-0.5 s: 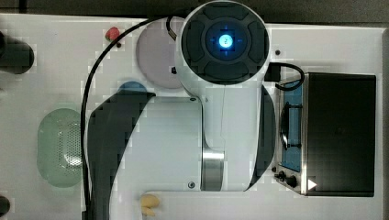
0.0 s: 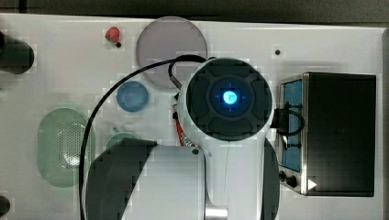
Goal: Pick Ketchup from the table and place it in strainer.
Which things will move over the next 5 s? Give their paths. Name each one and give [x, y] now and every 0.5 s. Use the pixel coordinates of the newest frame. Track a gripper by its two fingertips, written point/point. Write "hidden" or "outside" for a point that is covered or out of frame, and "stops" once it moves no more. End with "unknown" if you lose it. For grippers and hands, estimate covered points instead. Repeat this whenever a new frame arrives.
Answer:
red ketchup bottle: [186, 130] hidden hidden hidden [186, 130] [187, 126] [188, 125] [178, 123] [138, 129] [98, 134] [68, 140]
robot gripper: [187, 106]/[233, 109] [182, 113]/[223, 116] [176, 119]/[212, 122] [174, 124]/[207, 126] [175, 126]/[205, 127] [177, 126]/[198, 126] [177, 124]/[199, 125] [166, 124]/[190, 124] [127, 129]/[150, 130] [87, 134]/[110, 136] [57, 139]/[81, 141]

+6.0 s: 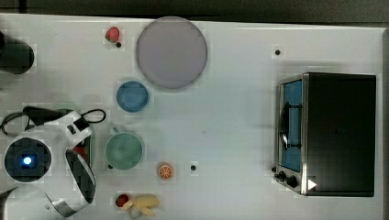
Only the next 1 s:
robot gripper: [57, 145]/[87, 150] [149, 112]/[186, 122] [234, 82]/[277, 97]

